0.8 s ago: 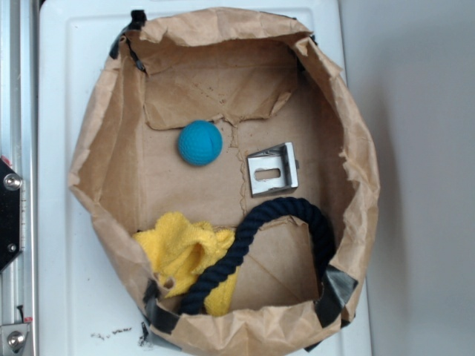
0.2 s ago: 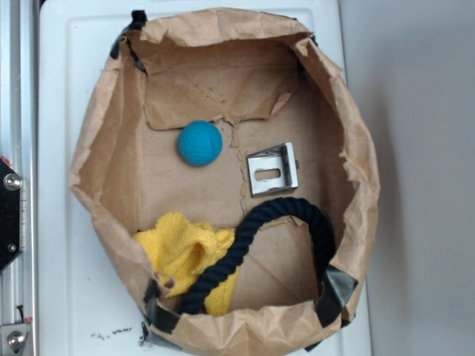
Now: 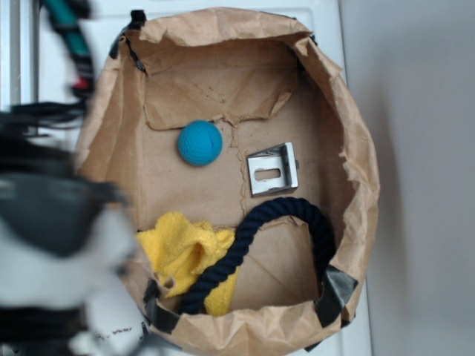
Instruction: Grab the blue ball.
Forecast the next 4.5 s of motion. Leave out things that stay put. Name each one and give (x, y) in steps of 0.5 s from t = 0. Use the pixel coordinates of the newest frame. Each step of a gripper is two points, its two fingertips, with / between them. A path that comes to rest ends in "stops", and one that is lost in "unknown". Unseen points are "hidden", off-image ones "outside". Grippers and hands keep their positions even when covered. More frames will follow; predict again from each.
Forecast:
blue ball: (200, 143) (200, 143) (200, 143) hidden hidden (201, 144) (203, 145) (204, 148) (205, 164) (204, 179)
black robot gripper: outside (237, 254)/(260, 137) (220, 219)/(241, 112) (207, 196)/(226, 100) (209, 187)/(226, 102) (219, 179)/(232, 113) (225, 171)/(234, 128) (228, 169)/(234, 141) (231, 181)/(237, 156) (232, 194)/(237, 169)

